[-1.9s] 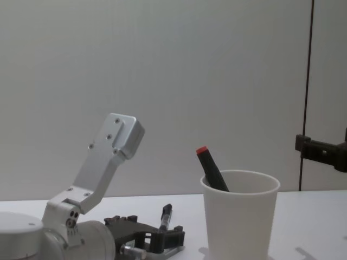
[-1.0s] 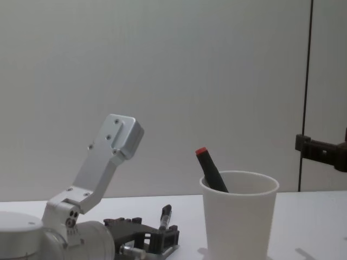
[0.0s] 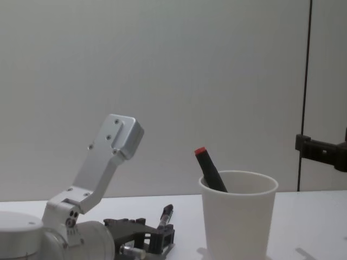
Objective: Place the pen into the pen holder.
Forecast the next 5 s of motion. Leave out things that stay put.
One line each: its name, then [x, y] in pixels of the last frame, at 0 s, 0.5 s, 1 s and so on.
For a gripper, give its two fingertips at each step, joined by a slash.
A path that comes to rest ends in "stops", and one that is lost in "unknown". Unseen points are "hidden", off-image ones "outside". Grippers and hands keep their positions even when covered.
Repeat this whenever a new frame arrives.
black ballpoint pen: [163, 225] [162, 225] [161, 225] [160, 225] [160, 225] [159, 225] [159, 218] [159, 174] [157, 105] [167, 37] [177, 0]
left gripper: [142, 225]/[169, 231] [143, 225]/[166, 231] [145, 226]/[164, 230] [147, 227]/[161, 230] [149, 227]/[158, 230] [149, 227]/[157, 230] [150, 219]/[158, 222] [149, 176]/[159, 178] [148, 108]/[158, 110] [156, 41]/[166, 43] [166, 1]/[176, 3]
right gripper: [299, 143]/[346, 135] [299, 143]/[346, 135] [299, 143]/[346, 135] [299, 143]/[346, 135] [299, 143]/[346, 135] [299, 143]/[346, 135] [299, 143]/[346, 135] [299, 143]/[346, 135] [298, 139]/[346, 132] [293, 117]/[341, 113] [282, 60]/[329, 65]

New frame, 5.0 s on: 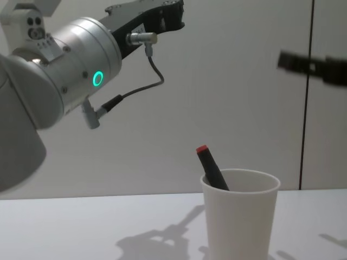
black ballpoint pen: [177, 0] [183, 8] [188, 3] hidden hidden hidden hidden hidden hidden hidden hidden
left gripper: [166, 1]/[176, 3] [172, 11]/[182, 14] [177, 7]/[187, 9] [176, 4]/[186, 6] [175, 1]/[186, 3] stops
right gripper: [282, 60]/[329, 65] [273, 28]/[316, 45] [269, 53]/[305, 81] [252, 31]/[272, 65] [235, 9]/[240, 50] [221, 0]/[218, 27] [209, 0]/[204, 0] [218, 0]/[212, 0] [216, 0]/[213, 2] [210, 0]/[209, 5] [207, 0]/[206, 8]

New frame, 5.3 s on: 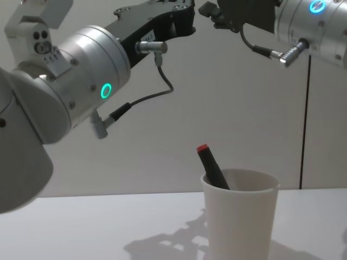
black ballpoint pen: hidden hidden hidden hidden hidden hidden hidden hidden hidden [299, 1] [289, 17]
left gripper: [175, 0]/[185, 2] [175, 0]/[185, 2] [175, 0]/[185, 2] [175, 0]/[185, 2] [175, 0]/[185, 2] [173, 0]/[188, 2] [163, 0]/[202, 2] [152, 0]/[212, 3] [131, 0]/[193, 3] [75, 0]/[137, 0] [43, 0]/[101, 0]
right gripper: [204, 0]/[203, 10] [200, 0]/[199, 7] [196, 0]/[195, 4] [192, 0]/[191, 1] [189, 0]/[188, 0] [189, 0]/[188, 0] [192, 0]/[191, 0] [206, 0]/[206, 0] outside [296, 0]/[304, 0] [276, 4]/[285, 6]

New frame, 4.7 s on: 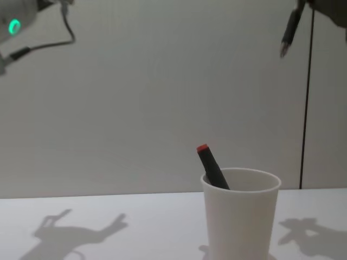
black ballpoint pen: [300, 4] [282, 26] [248, 58] [213, 95] [205, 108] [217, 109] [220, 164] [224, 197] hidden hidden hidden
black marker with red end: [227, 202] [227, 202] [227, 202] [227, 202] [227, 202] [229, 202] [243, 201] [242, 201] [234, 202] [231, 203] [231, 203]
left gripper: [46, 0]/[103, 0] [41, 0]/[100, 0] [81, 13]/[139, 15] [102, 24]/[159, 27] [107, 29]/[164, 31] [108, 30]/[165, 32] [109, 30]/[166, 32] [109, 30]/[166, 32] [109, 30]/[166, 32] [109, 30]/[166, 32] [115, 63]/[170, 71]
right gripper: [290, 0]/[298, 0] [266, 6]/[276, 9] [229, 44]/[239, 44] [191, 84]/[202, 82] [183, 97]/[195, 94] [192, 89]/[206, 85] [185, 93]/[209, 84] [176, 97]/[216, 82] [214, 83]/[263, 64] [273, 72]/[321, 55] [303, 84]/[346, 72]

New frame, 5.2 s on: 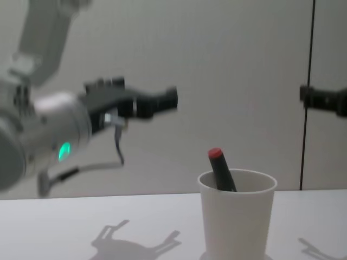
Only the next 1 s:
left gripper: [119, 86]/[173, 97] [120, 99]/[173, 114] [121, 113]/[172, 131]
right gripper: [304, 94]/[346, 84] [302, 116]/[346, 107] [300, 139]/[346, 131]

